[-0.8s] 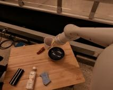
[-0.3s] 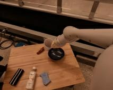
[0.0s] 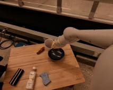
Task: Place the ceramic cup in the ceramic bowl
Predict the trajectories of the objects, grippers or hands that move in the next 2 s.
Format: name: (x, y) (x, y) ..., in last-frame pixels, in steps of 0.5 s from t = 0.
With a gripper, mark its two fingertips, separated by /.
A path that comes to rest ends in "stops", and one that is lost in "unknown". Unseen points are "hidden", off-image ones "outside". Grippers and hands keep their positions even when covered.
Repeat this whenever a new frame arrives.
white ceramic cup: (49, 45) (49, 45) (53, 47) (56, 49) (56, 51)
robot's right gripper: (51, 47)/(54, 48) (51, 47)/(54, 48) (56, 48)/(58, 50) (57, 49)/(62, 52) (56, 49)/(62, 53)

